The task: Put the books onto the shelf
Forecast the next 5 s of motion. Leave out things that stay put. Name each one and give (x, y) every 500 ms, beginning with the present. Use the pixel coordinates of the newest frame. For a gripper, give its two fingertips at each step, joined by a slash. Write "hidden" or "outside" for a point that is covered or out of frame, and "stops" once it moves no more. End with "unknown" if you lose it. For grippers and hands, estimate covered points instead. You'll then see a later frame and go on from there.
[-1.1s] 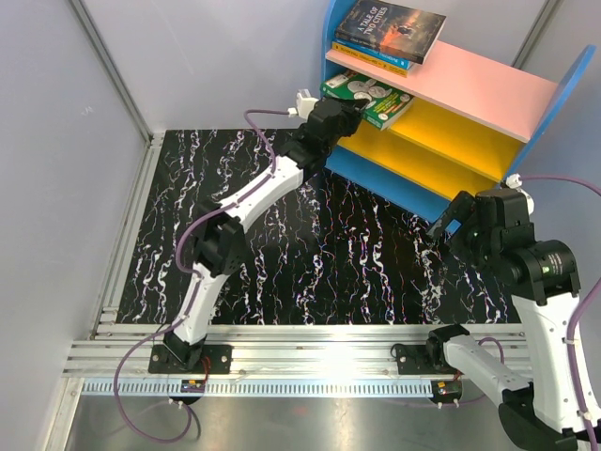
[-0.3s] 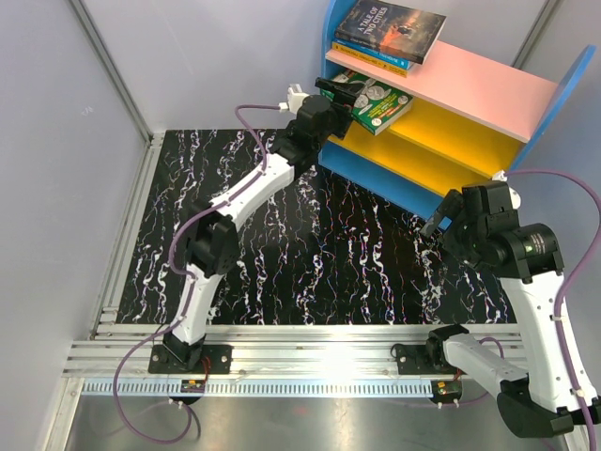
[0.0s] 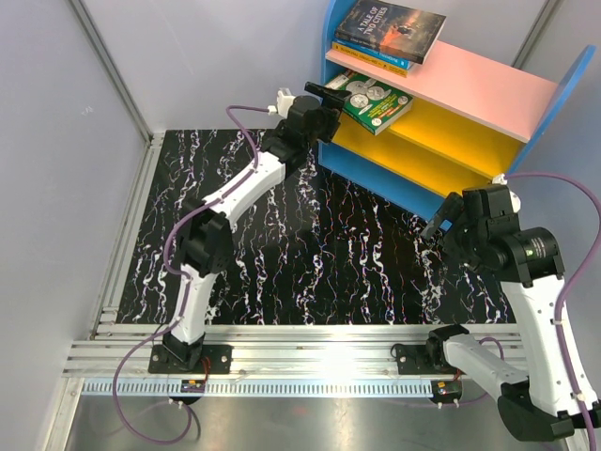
robot's left gripper: (338, 122)/(348, 94) (321, 110)/(327, 96) (332, 107)/(332, 107) (346, 107)/(346, 107) (359, 109)/(359, 109) (335, 134)/(338, 129) (214, 201)/(244, 187) (166, 248)/(197, 235) (169, 236)/(199, 225) (174, 227)/(204, 221) (174, 223)/(205, 218)
robot's right gripper: (425, 233)/(457, 256) (424, 238)/(456, 260) (421, 239)/(453, 262) (422, 239)/(453, 262) (425, 236)/(457, 260) (423, 236)/(455, 259) (412, 237)/(441, 251) (419, 257)/(446, 267) (422, 264)/(448, 274) (405, 240)/(435, 250) (387, 236)/(417, 228)

